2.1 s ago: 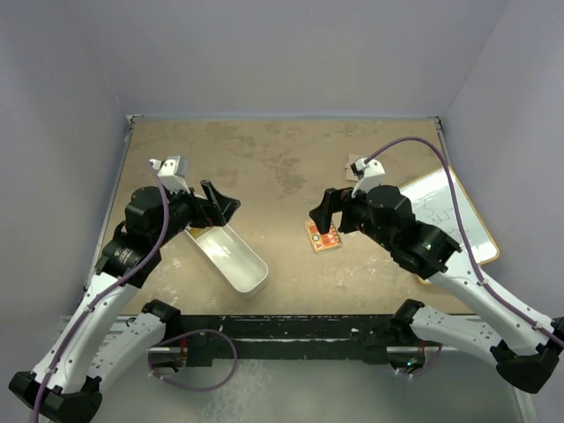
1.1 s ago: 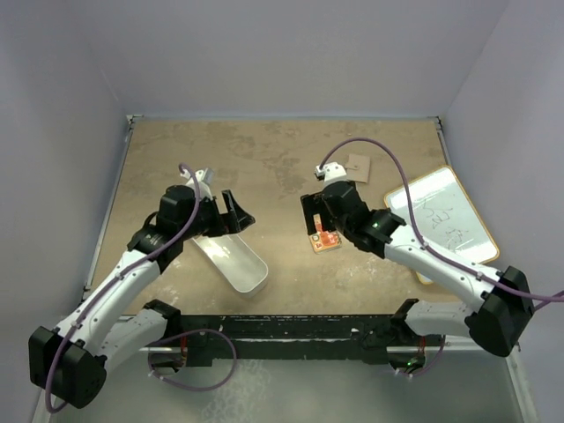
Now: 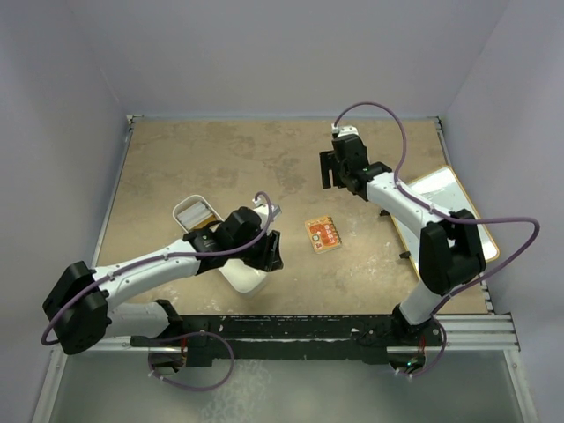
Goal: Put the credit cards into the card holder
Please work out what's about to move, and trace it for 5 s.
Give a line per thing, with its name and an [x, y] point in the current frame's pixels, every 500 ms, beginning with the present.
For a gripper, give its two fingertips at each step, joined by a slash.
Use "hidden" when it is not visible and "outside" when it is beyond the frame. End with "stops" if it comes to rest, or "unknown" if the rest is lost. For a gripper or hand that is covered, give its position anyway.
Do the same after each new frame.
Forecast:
tan card holder with blue sleeves: hidden hidden hidden hidden hidden hidden [370, 233] [363, 248] [352, 268] stops
robot's left gripper: [271, 261]/[282, 265] [258, 252]/[272, 255] [248, 242]/[261, 245] [236, 232]/[250, 232] [239, 224]/[254, 224] [247, 222]/[260, 222] [257, 224]/[269, 224] [267, 231]/[279, 232] [270, 233]/[282, 233] [291, 271]/[301, 276] [272, 279]/[284, 284]
robot's right gripper: [329, 179]/[353, 175] [327, 184]/[350, 181] [330, 180]/[352, 176] [338, 169]/[357, 167] [346, 175]/[352, 174] [356, 187]/[356, 187] [362, 220]/[362, 220] [353, 257]/[353, 257] [327, 270]/[327, 270] [344, 257]/[352, 258] [348, 251]/[367, 255]

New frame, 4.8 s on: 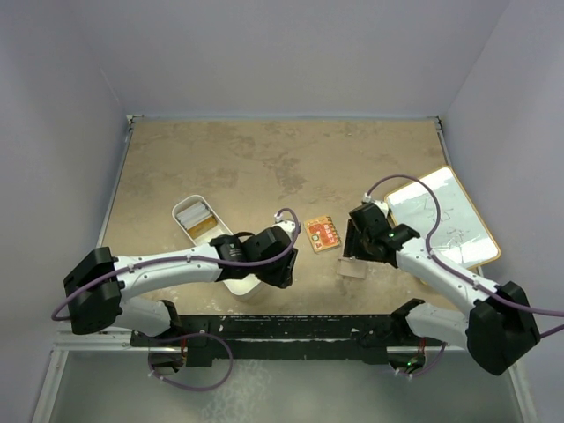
tan card holder with blue sleeves: [352, 265] [352, 265] [352, 264] [342, 270] [326, 277] [317, 281] stops
white oblong tray: [219, 246] [212, 241] [202, 233] stops
gold credit card: [203, 227] [198, 222] [188, 214] stops
grey stack of cards: [193, 214] [188, 210] [179, 202] stops
robot's left gripper: [281, 277]/[291, 282] [267, 276]/[281, 281] [253, 262]/[268, 264] [274, 251]/[287, 252] [298, 265]/[308, 267] [306, 272]/[310, 273] [304, 275]/[307, 275] [305, 266]/[314, 266] [304, 271]/[313, 272] [307, 269]/[308, 269] [299, 268]/[301, 268]
robot's right gripper: [348, 252]/[365, 254] [352, 247]/[371, 250] [356, 247]/[374, 251] [350, 256]/[362, 259] [321, 264]/[330, 267] [320, 267]/[329, 270] [325, 272]/[325, 272] [322, 268]/[322, 268] [321, 267]/[321, 267] [321, 267]/[321, 267] [326, 270]/[329, 271]

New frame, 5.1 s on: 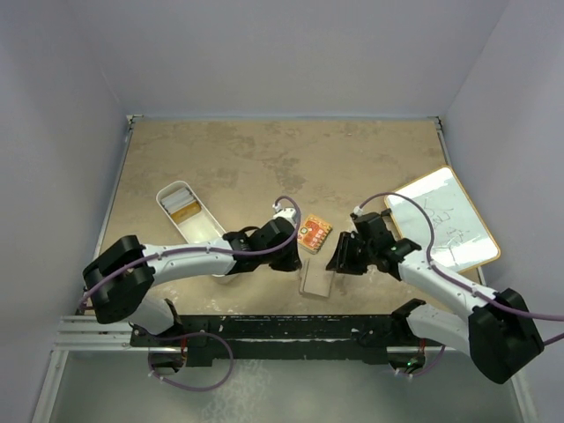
tan card holder with blue sleeves: [316, 278] [315, 273] [313, 276] [313, 278] [312, 277] [310, 274] [308, 270] [307, 267] [305, 267] stops
robot's left gripper: [300, 265]/[301, 265] [305, 257]/[306, 257] [308, 256]/[309, 256] [295, 264]/[306, 265] [291, 267]/[305, 271] [295, 261]/[296, 261] [301, 254]/[302, 254] [292, 254]/[294, 254] [276, 258]/[277, 258] stops
robot's right gripper: [327, 267]/[336, 269] [320, 262]/[335, 266] [312, 264]/[326, 269] [319, 268]/[330, 271] [320, 267]/[326, 269] [322, 267]/[331, 268] [317, 263]/[332, 265] [314, 262]/[323, 264] [309, 261]/[318, 263] [305, 265]/[313, 267] [304, 262]/[314, 264]

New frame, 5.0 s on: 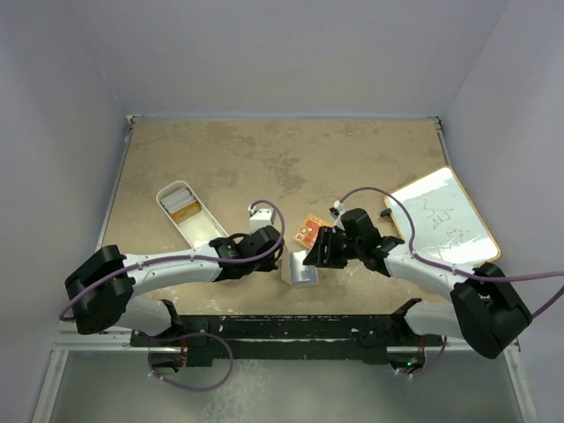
robot's left gripper: [272, 259]/[274, 259] [272, 259]/[274, 259] [272, 259]/[274, 259] [272, 259]/[273, 259] [264, 258]/[265, 257] [270, 264]/[272, 264] [279, 263]/[281, 263] [263, 249]/[282, 246] [204, 203]/[224, 198] [174, 197]/[197, 200] [157, 198]/[180, 194]
robot's right gripper: [304, 262]/[314, 264] [303, 263]/[311, 264] [300, 262]/[307, 264] [292, 262]/[297, 264] [287, 262]/[291, 265] [287, 262]/[292, 265] [296, 262]/[302, 263] [299, 265]/[314, 266] [291, 267]/[309, 265] stops

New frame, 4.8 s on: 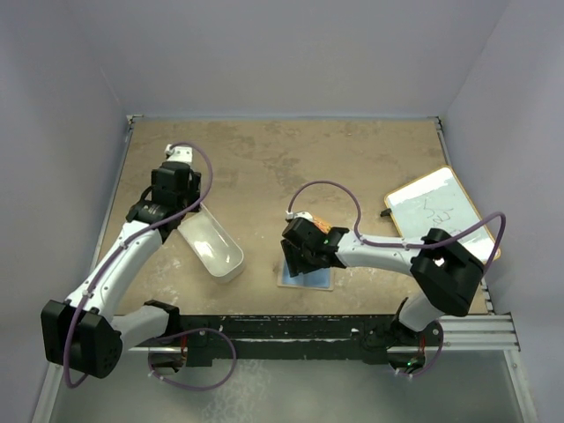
white oblong tray: [199, 231] [199, 231] [199, 231] [204, 229] [216, 227] [218, 229] [224, 229] [230, 228] [236, 227] stops
gold credit card: hidden [186, 212] [186, 212] [190, 210] [206, 205] [220, 205] [234, 204] hidden hidden hidden hidden
grey stack of cards: hidden hidden hidden hidden [201, 192] [220, 190] [238, 190] hidden hidden hidden hidden
robot's left gripper: [166, 196]/[189, 197] [155, 210]/[174, 202] [162, 222]/[178, 215] [177, 224]/[180, 222] [191, 216]/[192, 215] [203, 210]/[205, 210] [217, 206]/[218, 207] [238, 201]/[239, 202] [194, 171]/[212, 164] [165, 212]/[190, 194] [154, 213]/[177, 194]
robot's right gripper: [292, 270]/[308, 265] [293, 270]/[310, 264] [287, 267]/[304, 260] [283, 260]/[299, 252] [281, 254]/[297, 246] [277, 247]/[291, 237] [266, 241]/[278, 227] [255, 226]/[267, 211] [252, 211]/[264, 196] [249, 208]/[259, 192] [258, 204]/[266, 189]

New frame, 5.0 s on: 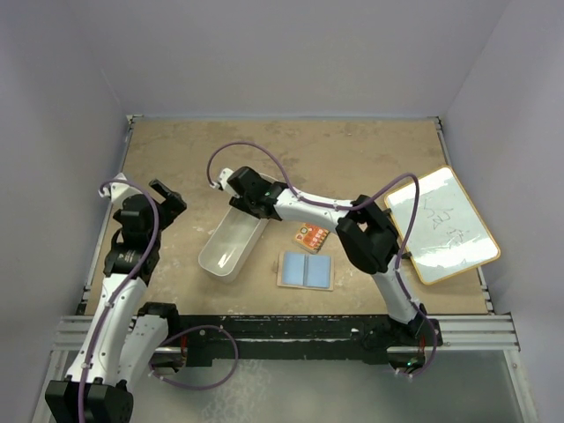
white oblong tray: [239, 226] [241, 225] [246, 217] stops
gold credit card: hidden hidden hidden hidden hidden [282, 220] [278, 219] [275, 213] [272, 209] [264, 210] [264, 211]
robot's left gripper: [154, 214]/[177, 194] [157, 217]/[180, 198] [159, 216]/[182, 198] [187, 219]/[203, 209] [229, 220]/[230, 220] [245, 215]/[250, 213] [254, 202]/[252, 199] [256, 206]/[253, 203] [257, 209]/[254, 205] stops
robot's right gripper: [259, 204]/[266, 188] [261, 198]/[265, 190] [263, 193]/[263, 193] [261, 184]/[261, 184] [279, 197]/[279, 197] [287, 221]/[287, 221] [286, 219]/[286, 219] [286, 214]/[286, 214] [283, 210]/[283, 210] [275, 212]/[275, 212] [278, 213]/[278, 213]

